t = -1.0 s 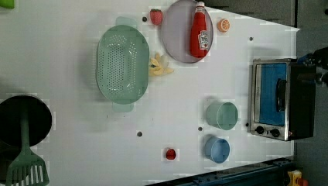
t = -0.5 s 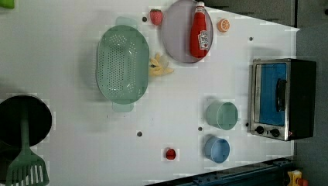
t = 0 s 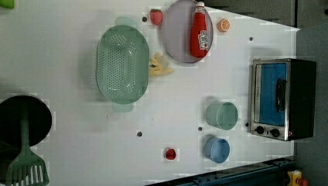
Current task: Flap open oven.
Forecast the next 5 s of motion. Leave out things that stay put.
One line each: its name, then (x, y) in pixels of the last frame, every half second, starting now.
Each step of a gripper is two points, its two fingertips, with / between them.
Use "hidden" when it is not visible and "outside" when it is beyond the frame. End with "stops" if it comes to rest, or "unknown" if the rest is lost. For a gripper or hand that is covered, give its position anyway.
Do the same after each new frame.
blue oven door: (273, 95) (273, 95) (273, 95) (273, 95) (273, 95) (273, 95) (273, 95) (270, 95) (263, 94) (254, 94) (245, 93)
robot gripper: outside (309, 127)/(309, 124) (315, 115)/(316, 113) (318, 104)/(319, 102) (295, 101)/(296, 100) (283, 97)/(285, 95) (280, 96)/(282, 94) (275, 96)/(277, 95) (260, 96)/(263, 95) (244, 96)/(247, 95) (232, 95)/(235, 93)

